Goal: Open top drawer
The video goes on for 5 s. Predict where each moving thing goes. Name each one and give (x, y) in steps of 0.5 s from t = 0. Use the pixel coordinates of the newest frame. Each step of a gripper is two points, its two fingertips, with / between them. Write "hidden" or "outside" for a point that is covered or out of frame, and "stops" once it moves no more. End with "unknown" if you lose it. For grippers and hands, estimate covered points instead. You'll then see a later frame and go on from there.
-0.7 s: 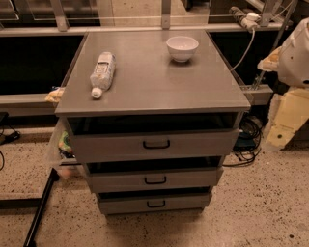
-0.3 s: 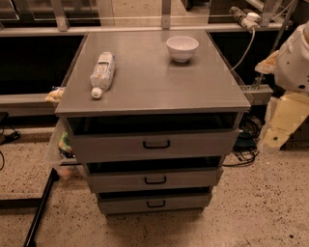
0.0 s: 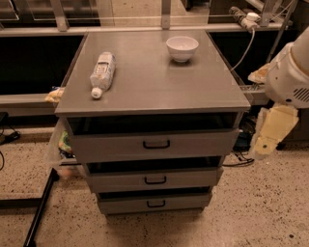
robot gripper: (249, 78)/(256, 157) (235, 93)/(241, 168) (224, 106)/(229, 176) (212, 115)/(217, 179) (207, 117)/(212, 179) (204, 118)/(211, 182) (202, 121)/(210, 183) (201, 122)/(209, 181) (200, 122)/(207, 178) (197, 121)/(204, 172) (196, 120)/(203, 170)

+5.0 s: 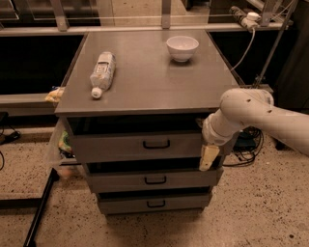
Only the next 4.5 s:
gray top drawer: (155, 145) (155, 145) (155, 145) (155, 146) (155, 147) (155, 149) (155, 151) stops
robot gripper: (196, 120)/(203, 170) (195, 122)/(204, 171) (197, 124)/(207, 173) (199, 126)/(211, 175) (201, 127)/(215, 178) (206, 131)/(222, 182) (210, 135)/(230, 186) (214, 140)/(236, 190) (220, 148)/(244, 197) (227, 149)/(253, 203)

